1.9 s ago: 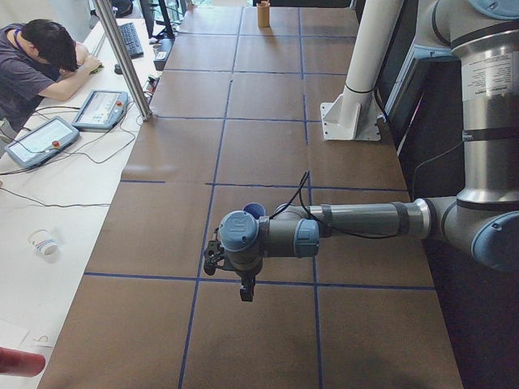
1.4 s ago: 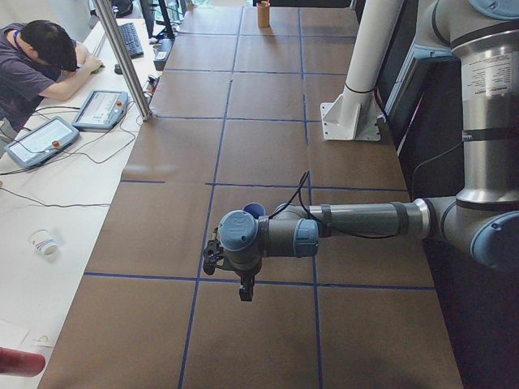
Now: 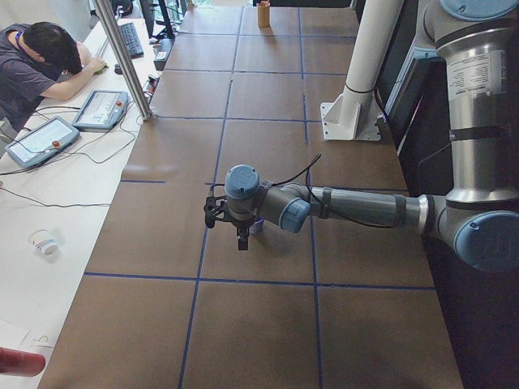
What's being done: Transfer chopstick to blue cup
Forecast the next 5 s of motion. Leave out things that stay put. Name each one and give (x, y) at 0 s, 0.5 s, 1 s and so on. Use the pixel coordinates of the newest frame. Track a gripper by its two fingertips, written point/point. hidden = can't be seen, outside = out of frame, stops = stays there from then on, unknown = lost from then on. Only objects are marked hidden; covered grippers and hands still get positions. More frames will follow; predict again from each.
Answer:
blue cup: (255, 219) (255, 219) (255, 219) (254, 213) (253, 189) (254, 161) (258, 128) (261, 107) stops
robot's left gripper: (245, 240)/(245, 215) (255, 233)/(254, 210) (260, 238)/(260, 216) (260, 238)/(260, 224) (259, 216)/(259, 215) (248, 158)/(248, 157) (261, 116)/(261, 115) (263, 112)/(263, 111) (262, 112)/(262, 111) (262, 115)/(262, 112) (256, 113)/(254, 99)

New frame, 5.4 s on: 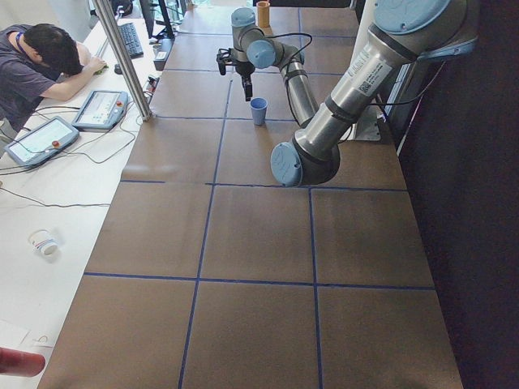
robot's right gripper: (257, 0)/outside (261, 2)/outside (263, 4)/outside (267, 7)/(269, 1) (268, 4)/outside (269, 3)/(270, 0) (268, 3)/(269, 0) (269, 4)/(271, 1) stops

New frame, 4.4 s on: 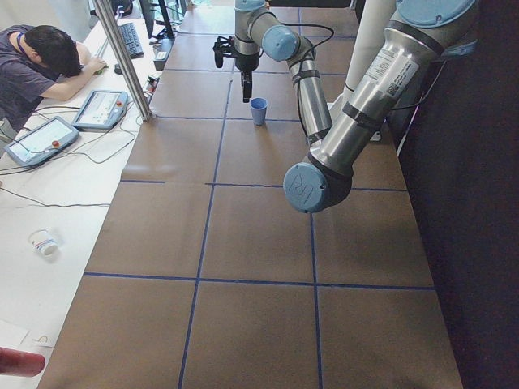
pink chopstick: hidden hidden hidden hidden hidden hidden hidden (247, 45) (256, 65) (266, 91) (266, 96)
robot's left gripper: (246, 103)/(245, 85) (246, 102)/(245, 84) (246, 102)/(245, 84) (248, 101)/(246, 83) (246, 107)/(244, 89) (237, 121)/(237, 103) (230, 136)/(231, 117) (215, 157)/(220, 137) (209, 178)/(216, 156) (211, 187)/(218, 164) (212, 188)/(219, 166)
robot's right gripper: (272, 6)/(273, 4) (273, 4)/(273, 4) outside outside outside outside (244, 14)/(245, 14) (256, 36)/(256, 35) (275, 66)/(276, 65) (277, 84)/(277, 83) (274, 89)/(275, 86)

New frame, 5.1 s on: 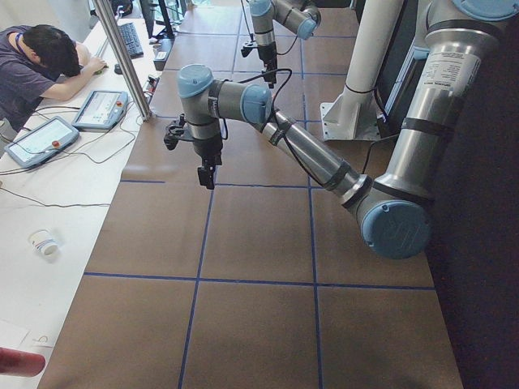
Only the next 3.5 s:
robot's left gripper: (212, 188)/(219, 166) (213, 191)/(220, 169) (223, 225)/(231, 199) (235, 257)/(241, 228) (233, 267)/(239, 238) (237, 281)/(241, 251) (238, 296)/(242, 265) (236, 295)/(241, 265)
robot's right gripper: (273, 89)/(275, 85) (255, 66)/(261, 58) (246, 37)/(247, 29) (246, 16)/(248, 9) (245, 10)/(246, 4) (252, 9)/(253, 3) stops

